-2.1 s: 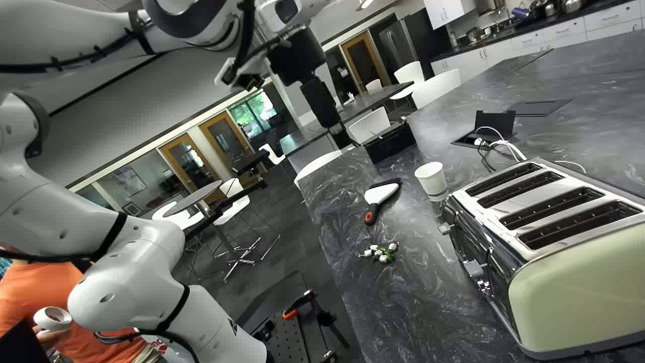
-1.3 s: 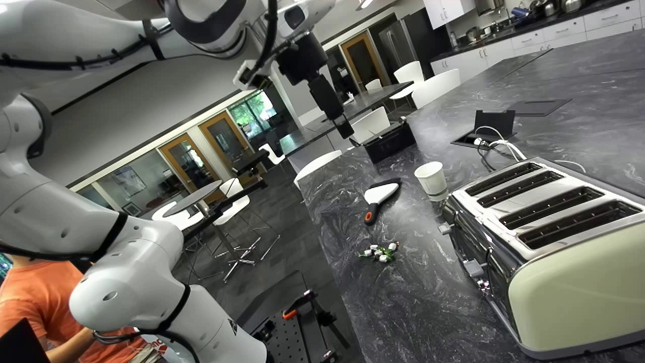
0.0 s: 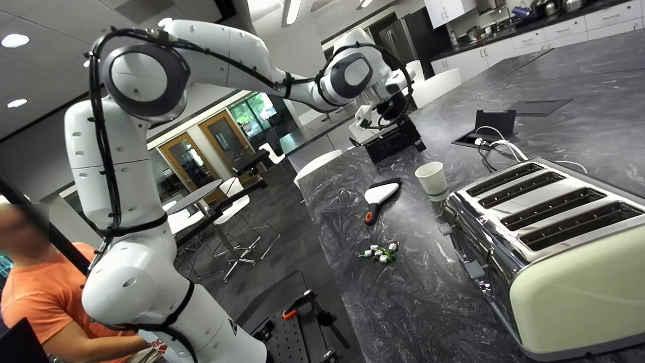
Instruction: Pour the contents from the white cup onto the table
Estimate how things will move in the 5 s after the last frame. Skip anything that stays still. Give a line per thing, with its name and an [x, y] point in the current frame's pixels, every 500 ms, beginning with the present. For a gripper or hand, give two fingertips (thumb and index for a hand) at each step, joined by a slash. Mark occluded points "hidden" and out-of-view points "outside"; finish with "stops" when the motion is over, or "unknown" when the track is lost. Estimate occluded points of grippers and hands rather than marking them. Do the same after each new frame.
white paper cup with green stripe: [432, 181] [432, 181] [432, 181] [432, 181] [430, 180] [423, 171] [412, 148] [406, 133] [410, 133] [415, 132] [410, 146]
human hand: [147, 335]/[159, 343] [152, 341]/[163, 349] [153, 344]/[164, 353] [153, 343]/[164, 352] [150, 337]/[162, 345] [142, 327]/[155, 335] [125, 322]/[141, 328] [116, 320]/[132, 325] [121, 325]/[133, 330] [126, 329]/[135, 334] [135, 334]/[146, 342]
gripper: [423, 149]/[415, 140] [428, 163]/[419, 153] [434, 176]/[425, 166] [435, 182]/[429, 175] [428, 179]/[428, 179] [426, 166]/[426, 165] [422, 123]/[422, 123] [409, 124]/[408, 124] [415, 127]/[415, 128] [405, 119]/[405, 120] [392, 142]/[392, 143]

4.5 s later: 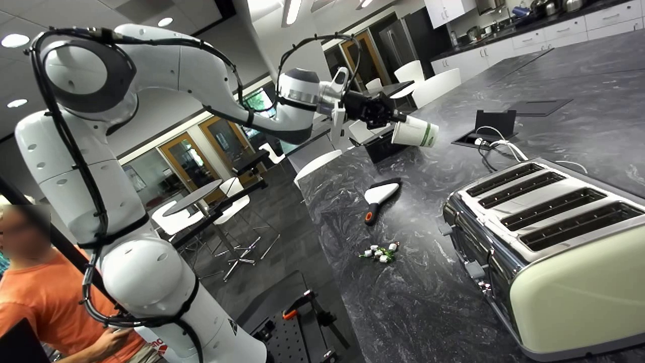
white paper cup with green stripe: [415, 132] [410, 147] [404, 160] [402, 176] [401, 193] [400, 204] [403, 208] [407, 205] [410, 198] [412, 188] [412, 173]
human hand: [126, 330]/[135, 335] [136, 335]/[147, 343] [143, 342]/[155, 350] [141, 350]/[156, 356] [140, 354]/[156, 360] [142, 357]/[157, 362] outside outside outside outside outside
gripper: [405, 119]/[404, 120] [392, 142]/[392, 143] [391, 148]/[390, 149] [386, 163]/[386, 164] [387, 184]/[387, 185] [384, 193]/[384, 194] [387, 200]/[388, 201] [390, 195]/[390, 196] [393, 190]/[393, 191] [395, 180]/[395, 181] [395, 168]/[395, 169]

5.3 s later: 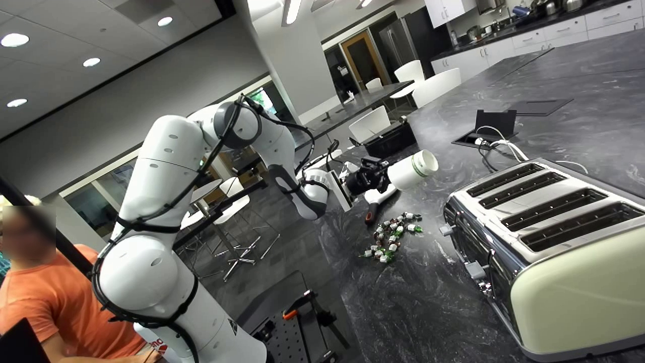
white paper cup with green stripe: [412, 169] [412, 159] [414, 147] [406, 157] [398, 167] [415, 173] [437, 178] [447, 179] [456, 180] stops
human hand: [149, 349]/[161, 356] [143, 337]/[154, 347] [143, 333]/[155, 341] [139, 330]/[152, 338] [136, 327]/[149, 334] [142, 338]/[155, 344] [150, 351]/[162, 356] [147, 347]/[160, 354] [143, 340]/[155, 350] [102, 321]/[117, 327] [68, 307]/[86, 310]
gripper: [395, 164]/[396, 165] [396, 150]/[396, 151] [400, 136]/[400, 137] [400, 143]/[400, 143] [395, 155]/[395, 155] [409, 162]/[408, 163] [444, 166]/[443, 166] [453, 170]/[452, 170] [463, 167]/[453, 167] [462, 137]/[439, 142] [419, 118]/[397, 127]

